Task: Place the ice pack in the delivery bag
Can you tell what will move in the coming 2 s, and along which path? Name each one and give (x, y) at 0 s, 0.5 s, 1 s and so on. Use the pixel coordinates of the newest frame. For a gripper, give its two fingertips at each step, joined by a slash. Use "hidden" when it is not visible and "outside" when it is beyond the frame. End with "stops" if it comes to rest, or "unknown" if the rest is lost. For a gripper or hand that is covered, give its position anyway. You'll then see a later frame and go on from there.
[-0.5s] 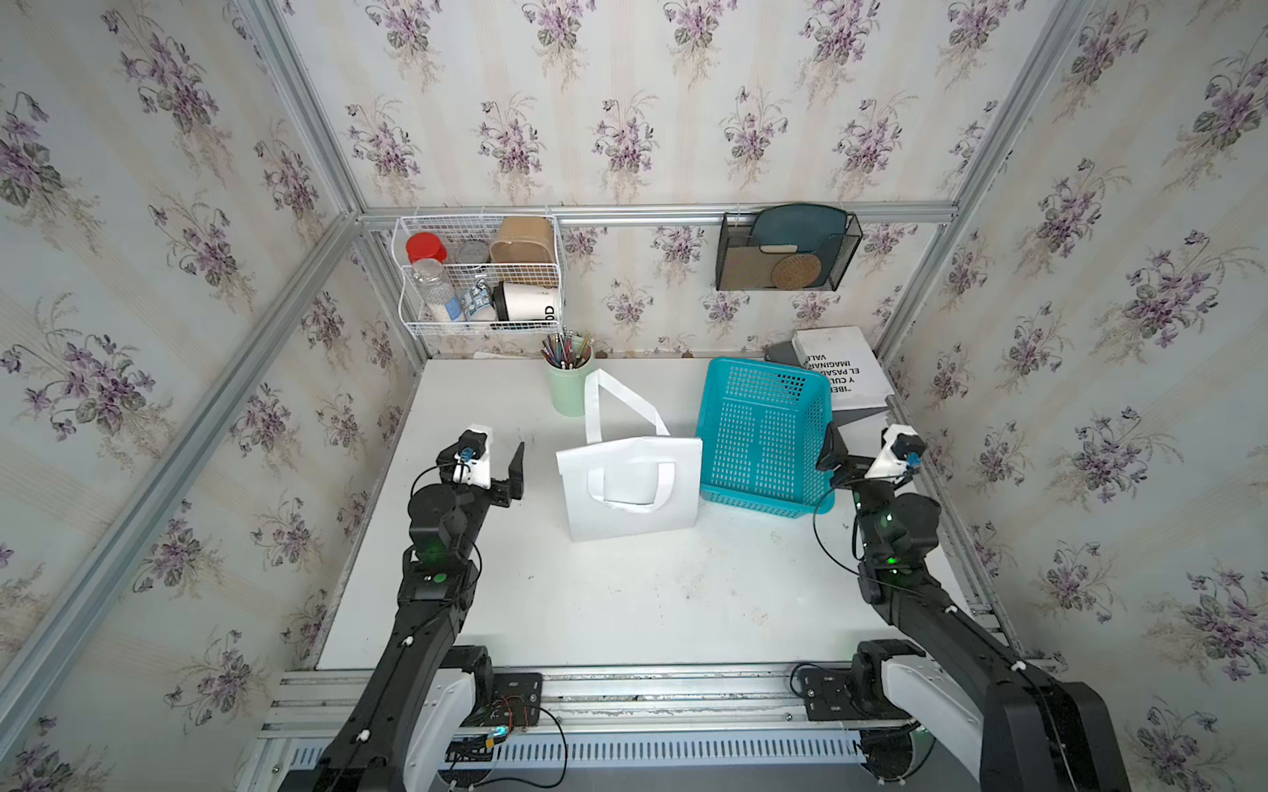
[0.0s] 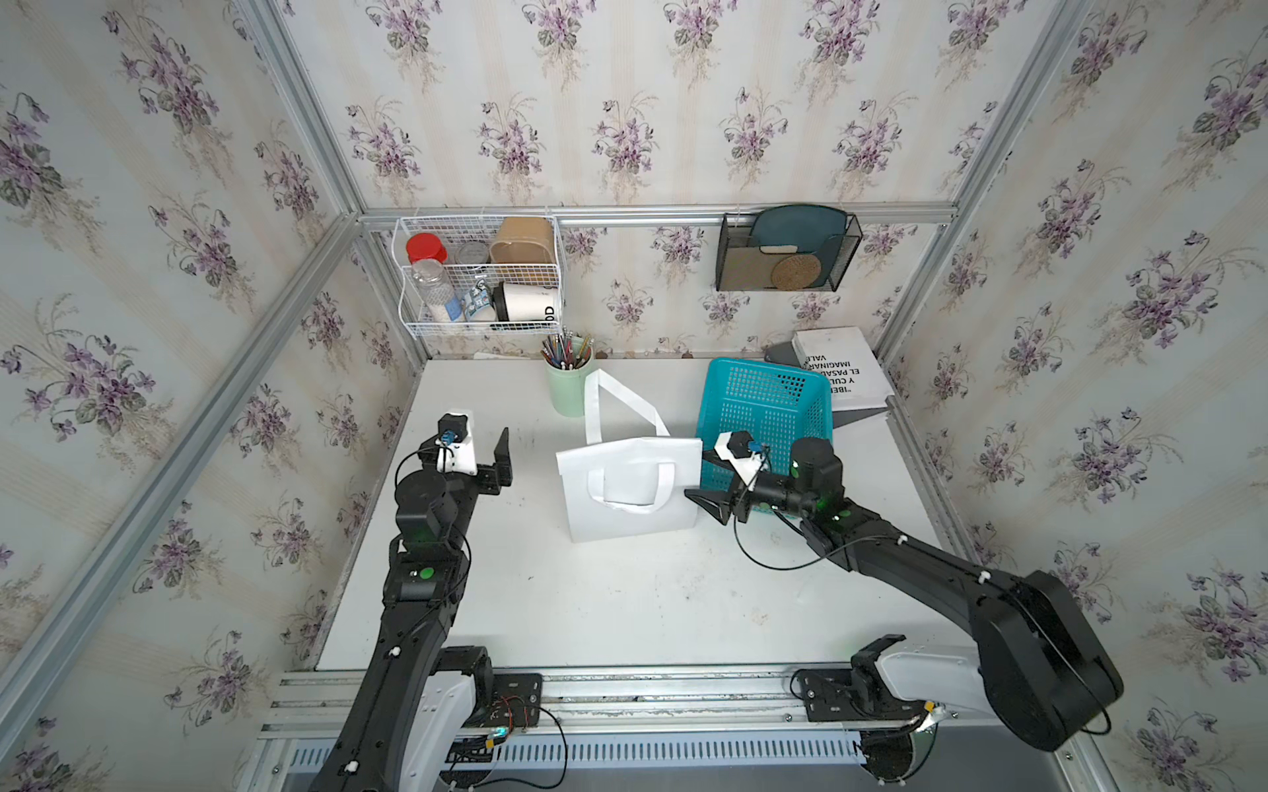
white delivery bag: (628, 479) (576, 479) (545, 479) stops
robot's left gripper: (456, 425)/(505, 430) (432, 431)/(485, 430) (382, 461)/(438, 445) (422, 511)/(462, 492) (454, 459)/(496, 458)
robot's right gripper: (686, 491)/(701, 455) (589, 473)/(593, 461) (739, 428)/(785, 405) (814, 459)/(863, 469) (814, 446)/(863, 454)

